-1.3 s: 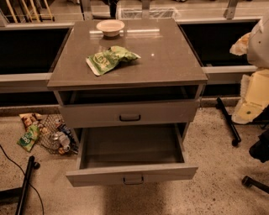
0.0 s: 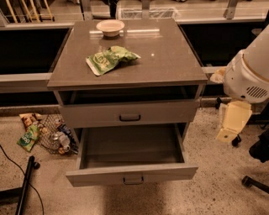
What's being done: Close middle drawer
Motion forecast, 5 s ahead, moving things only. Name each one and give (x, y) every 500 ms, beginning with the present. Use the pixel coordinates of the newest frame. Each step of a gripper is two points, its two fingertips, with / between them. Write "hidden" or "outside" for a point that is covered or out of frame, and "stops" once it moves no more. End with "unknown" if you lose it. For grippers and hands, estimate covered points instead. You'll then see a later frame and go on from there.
robot gripper: (211, 79)/(222, 140) (199, 101)/(211, 159) (187, 122)/(200, 178) (179, 137)/(193, 191) (175, 141)/(189, 192) (172, 149)/(188, 196) (170, 160)/(182, 197) (174, 175)/(180, 190) (177, 184)/(179, 189) (175, 183)/(178, 191) (171, 183)/(174, 190)

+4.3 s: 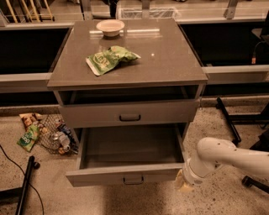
gray drawer with black handle: (132, 156) (132, 156) (132, 156) (132, 155) (132, 155) (131, 154) (131, 150) (131, 148) (131, 146) stops
robot gripper: (176, 183)/(180, 191) (172, 183)/(175, 190) (170, 182)/(173, 188) (168, 180)/(170, 186) (167, 178)/(170, 186) (166, 173)/(173, 191) (165, 163)/(179, 202) (165, 160)/(177, 194) (166, 156)/(176, 187) (167, 159)/(172, 173) (169, 160)/(171, 165)

